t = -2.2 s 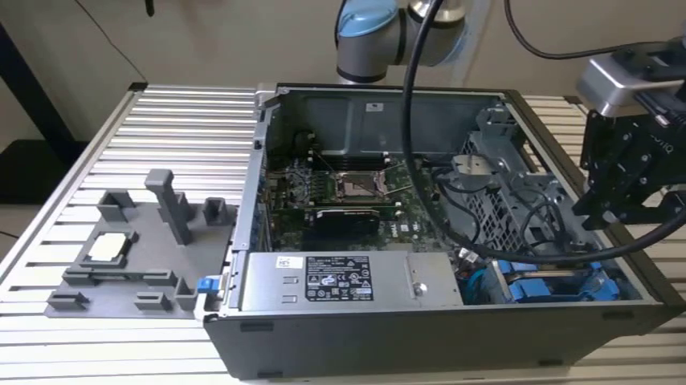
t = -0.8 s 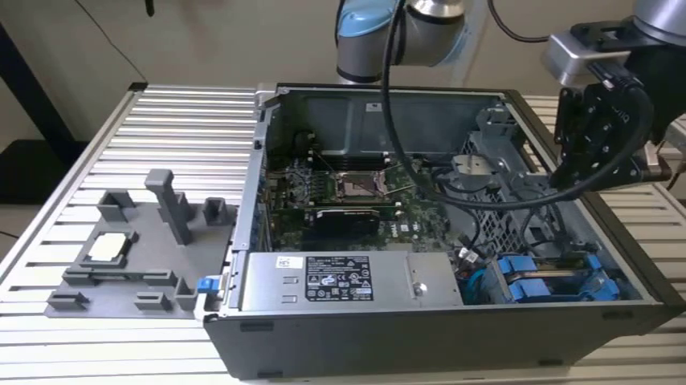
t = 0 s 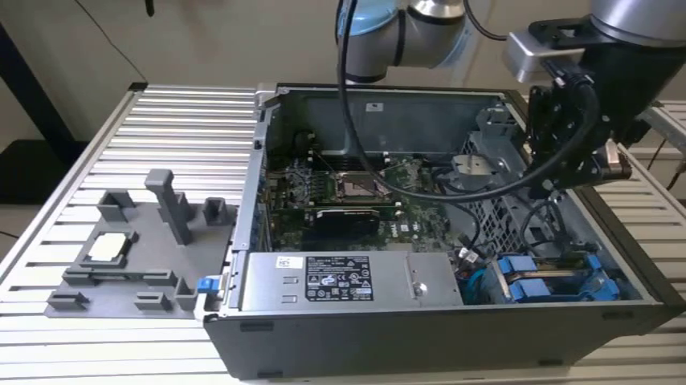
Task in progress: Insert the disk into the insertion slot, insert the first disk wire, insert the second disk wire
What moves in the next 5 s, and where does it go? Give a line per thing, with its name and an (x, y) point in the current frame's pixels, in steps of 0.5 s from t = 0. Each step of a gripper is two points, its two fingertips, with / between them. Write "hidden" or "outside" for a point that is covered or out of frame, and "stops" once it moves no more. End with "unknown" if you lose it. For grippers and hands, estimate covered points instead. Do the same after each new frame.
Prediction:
gripper: (531, 183)/(538, 194) (517, 179)/(523, 191) (512, 176)/(517, 188) (504, 179)/(509, 191) (500, 180)/(505, 191) (488, 179)/(493, 191) (486, 178)/(491, 190) (488, 179)/(493, 191) (487, 180)/(492, 192) (487, 181)/(492, 191) (489, 185)/(490, 186)

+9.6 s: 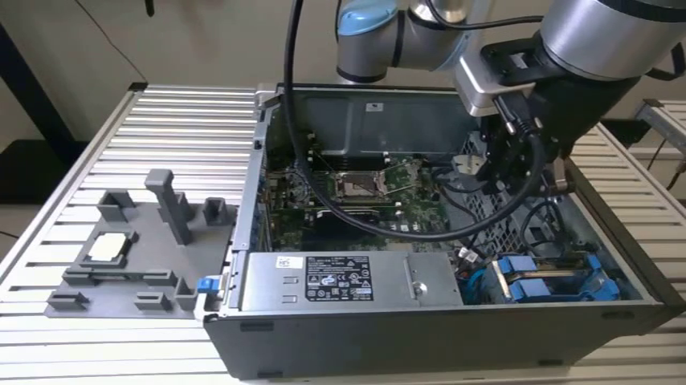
gripper: (488, 178)/(494, 189) (488, 179)/(494, 191) (489, 183)/(492, 187) (490, 183)/(492, 187) (490, 185)/(493, 190) (497, 195)/(499, 200) stops

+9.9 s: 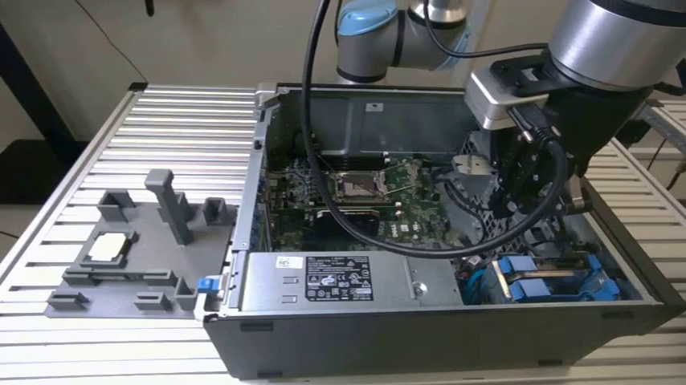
black disk wire: (464, 207) (464, 207) (464, 208) (465, 208) (465, 209) (466, 209) (469, 211) (475, 214) (481, 221) (487, 228) (494, 235)
gripper: (501, 207)/(504, 211) (501, 207)/(504, 212) (502, 208)/(504, 213) (502, 209)/(505, 214) (502, 210)/(505, 214) (503, 211)/(506, 215) (503, 214)/(506, 218) (513, 214)/(516, 219) (522, 218)/(525, 222) (532, 221)/(535, 226) (538, 230)/(541, 235)

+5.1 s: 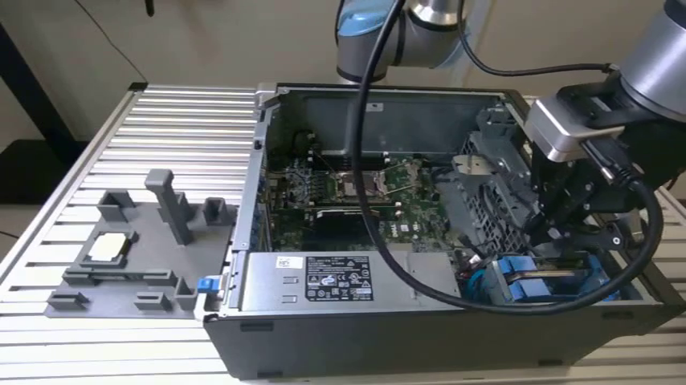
black disk wire: (495, 237) (497, 241) (500, 244) (502, 247) (504, 249) (506, 251) (506, 252) stops
gripper: (539, 231)/(542, 236) (540, 235)/(543, 240) (545, 236)/(548, 241) (552, 238)/(555, 242) (553, 240)/(556, 245) (558, 243)/(561, 248) (558, 244)/(561, 249) (558, 246)/(561, 251) (558, 246)/(560, 251) (558, 249)/(561, 254) (556, 252)/(559, 257)

